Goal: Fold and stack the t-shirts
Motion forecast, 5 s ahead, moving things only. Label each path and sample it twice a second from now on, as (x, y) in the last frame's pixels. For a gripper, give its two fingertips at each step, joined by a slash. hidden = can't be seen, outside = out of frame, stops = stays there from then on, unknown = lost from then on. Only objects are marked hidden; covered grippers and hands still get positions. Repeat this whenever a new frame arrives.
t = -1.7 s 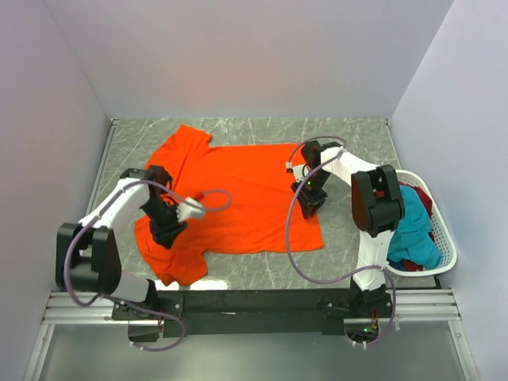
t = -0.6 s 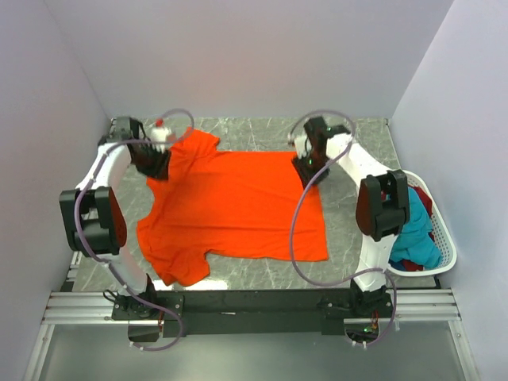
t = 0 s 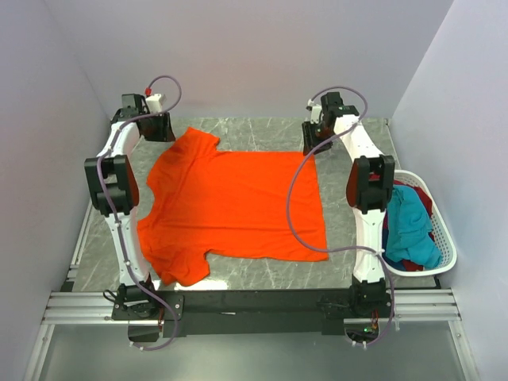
orange t-shirt: (226, 206) (226, 206) (226, 206) (226, 206) (226, 206) (227, 206) (228, 207) (228, 207) (228, 206) (229, 200) (229, 196)
robot's left gripper: (165, 138)/(176, 139) (168, 143)/(178, 143) (170, 149)/(181, 149) (172, 152)/(182, 152) (172, 153)/(182, 154) (172, 154)/(183, 154) (172, 170)/(181, 173) (163, 218)/(168, 223) (152, 245)/(155, 247) (152, 234)/(156, 236) (152, 212)/(160, 223)
robot's right gripper: (304, 154)/(312, 153) (304, 153)/(312, 153) (303, 153)/(315, 145) (300, 159)/(307, 151) (301, 158)/(307, 150) (305, 155)/(311, 149) (306, 160)/(315, 150) (314, 200)/(318, 196) (311, 232)/(314, 229) (312, 217)/(315, 215) (318, 208)/(325, 201)

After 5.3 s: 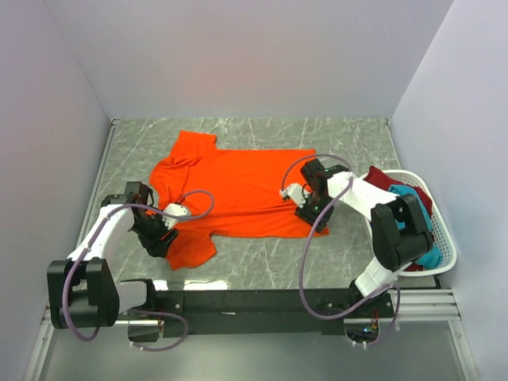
orange t-shirt: (229, 196) (229, 197) (229, 198) (229, 198) (230, 198) (230, 198) (232, 197) (235, 192) (236, 188) stops
robot's left gripper: (160, 244)/(166, 255) (161, 244)/(168, 257) (170, 249)/(174, 262) (172, 257)/(172, 257) (167, 240)/(167, 240) (163, 247)/(163, 247) (162, 230)/(162, 230) (165, 207)/(165, 207) (174, 186)/(174, 186) (180, 180)/(180, 180) (146, 178)/(156, 187)
robot's right gripper: (318, 231)/(321, 224) (321, 239)/(323, 232) (323, 234)/(323, 234) (323, 235)/(323, 235) (323, 230)/(323, 230) (326, 232)/(326, 232) (331, 240)/(331, 240) (331, 227)/(331, 227) (330, 213)/(330, 213) (327, 210)/(327, 210) (330, 207)/(338, 201)

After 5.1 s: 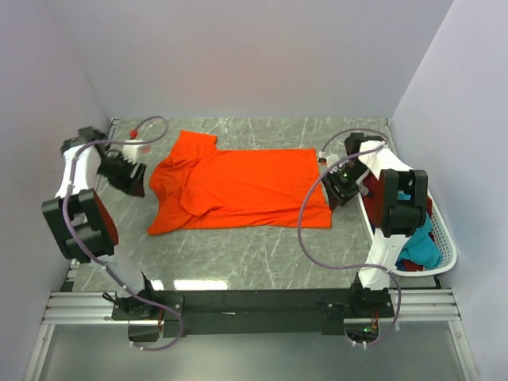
robot's left gripper: (134, 188)/(146, 195) (141, 223)/(153, 226) (149, 226)/(157, 228) (154, 227)/(154, 227) (143, 222)/(143, 222) (143, 235)/(148, 236) (165, 202)/(172, 206) (176, 194)/(185, 195) (183, 195)/(185, 196) (183, 196)/(183, 196) (181, 197)/(181, 197)
robot's right gripper: (330, 210)/(339, 206) (323, 223)/(332, 223) (322, 223)/(328, 224) (326, 222)/(326, 222) (332, 222)/(332, 222) (331, 230)/(335, 230) (322, 201)/(326, 199) (297, 205)/(302, 202) (302, 208)/(309, 202) (310, 217)/(315, 210) (317, 218)/(321, 213)

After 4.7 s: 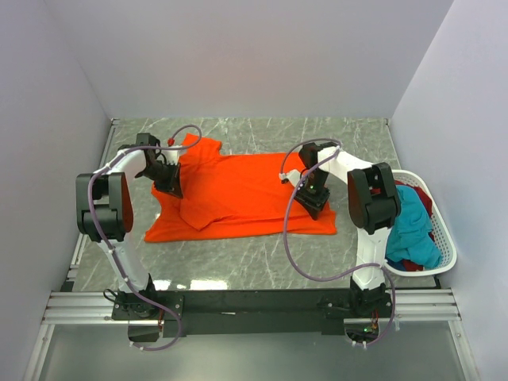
robot's left gripper: (182, 196)/(182, 196) (178, 195)/(178, 195) (172, 188)/(172, 188) (169, 185)/(174, 183) (167, 198)/(171, 196) (170, 203)/(176, 199) (169, 206)/(175, 202) (168, 210)/(171, 208) (169, 211)/(170, 211) (170, 216)/(171, 216) (170, 217)/(170, 217)
robot's right gripper: (315, 219)/(319, 213) (322, 215)/(322, 215) (320, 205)/(320, 205) (313, 198)/(319, 191) (246, 187)/(249, 185) (199, 214)/(209, 213) (191, 211)/(201, 213) (193, 212)/(201, 206) (195, 224)/(200, 214) (202, 213)/(202, 213) (212, 191)/(212, 191)

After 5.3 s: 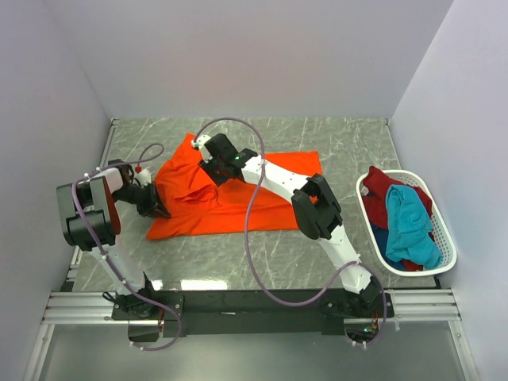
robot's left gripper: (170, 215)/(170, 215) (173, 195)/(173, 195) (182, 203)/(183, 203) (183, 171)/(186, 170) (175, 198)/(180, 198) (163, 231)/(170, 231) (156, 227)/(164, 227) (158, 150)/(168, 150) (169, 152)/(179, 150) stops
robot's right gripper: (214, 181)/(219, 176) (217, 199)/(217, 199) (227, 219)/(227, 219) (227, 219)/(227, 219) (282, 198)/(284, 197) (296, 223)/(301, 220) (294, 239)/(300, 236) (302, 166)/(311, 164) (313, 162)/(321, 159) stops

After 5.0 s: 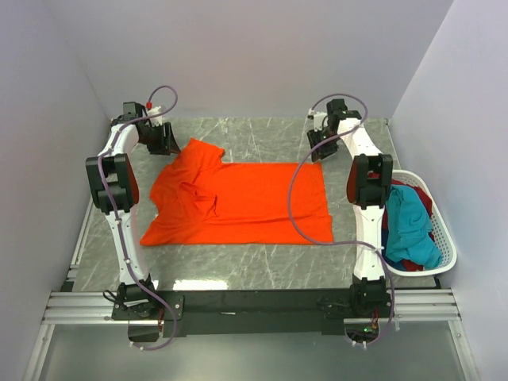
orange t-shirt: (233, 201) (233, 201) (233, 201) (233, 201) (233, 201) (233, 201) (233, 201) (234, 203) (236, 208) (236, 211) (237, 213)
robot's left gripper: (171, 154)/(181, 152) (171, 154)/(181, 152) (171, 154)/(181, 152) (171, 157)/(182, 154) (179, 152)/(189, 152) (185, 152)/(185, 152) (174, 140)/(174, 140) (172, 147)/(172, 147) (167, 172)/(167, 172) (163, 183)/(163, 183) (163, 202)/(165, 204)
robot's right gripper: (313, 161)/(320, 159) (314, 163)/(321, 160) (315, 166)/(322, 163) (315, 165)/(317, 164) (315, 165)/(315, 165) (315, 167)/(315, 167) (317, 163)/(317, 163) (318, 169)/(318, 169) (320, 179)/(320, 179) (321, 189)/(321, 189) (324, 198)/(325, 197)

